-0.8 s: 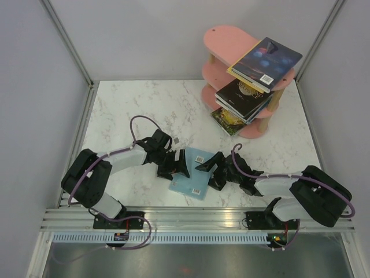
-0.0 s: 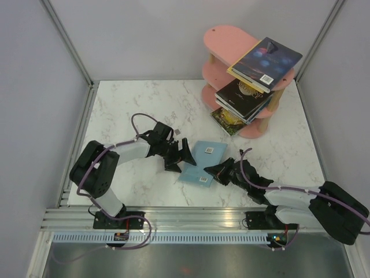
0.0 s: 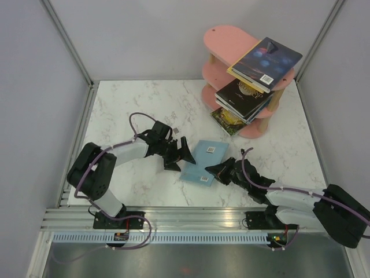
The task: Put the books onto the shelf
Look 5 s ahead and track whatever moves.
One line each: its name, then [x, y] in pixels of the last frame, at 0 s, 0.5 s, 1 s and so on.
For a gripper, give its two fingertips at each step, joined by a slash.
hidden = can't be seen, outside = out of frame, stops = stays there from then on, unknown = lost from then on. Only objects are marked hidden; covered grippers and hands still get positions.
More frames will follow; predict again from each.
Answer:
light blue book: [205, 162] [201, 152] [197, 143] [192, 133] [186, 125] [173, 122] [171, 125] [193, 121] [217, 108] [234, 111] [236, 113]
robot's left gripper: [181, 169]/[195, 163] [173, 155]/[184, 142] [173, 163]/[185, 149] [173, 156]/[182, 143] [173, 128]/[173, 127] [163, 127]/[164, 126] [159, 129]/[160, 128] [181, 124]/[181, 123] [207, 111]/[207, 110] [228, 115]/[228, 114] [226, 117]/[228, 113]
robot's right gripper: [207, 170]/[207, 170] [210, 155]/[210, 156] [202, 151]/[202, 152] [190, 140]/[190, 141] [185, 129]/[185, 130] [181, 124]/[180, 140] [199, 125]/[206, 141] [248, 135]/[262, 140] [284, 145]/[295, 152] [301, 148]/[309, 159] [305, 149]/[312, 160]

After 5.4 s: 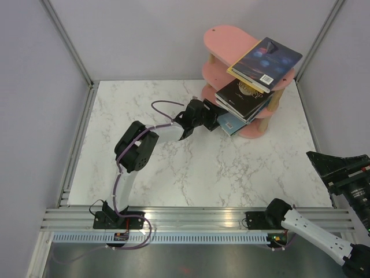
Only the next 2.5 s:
robot's left gripper: [222, 122]/[227, 111] [200, 120]/[210, 107] [157, 117]/[174, 109] [125, 144]/[144, 142] [120, 136]/[138, 134] [124, 134]/[141, 135]
robot's right gripper: [309, 151]/[315, 162] [301, 152]/[309, 162] [272, 148]/[286, 154] [247, 142]/[264, 146] [240, 140]/[259, 145] [231, 136]/[251, 141]

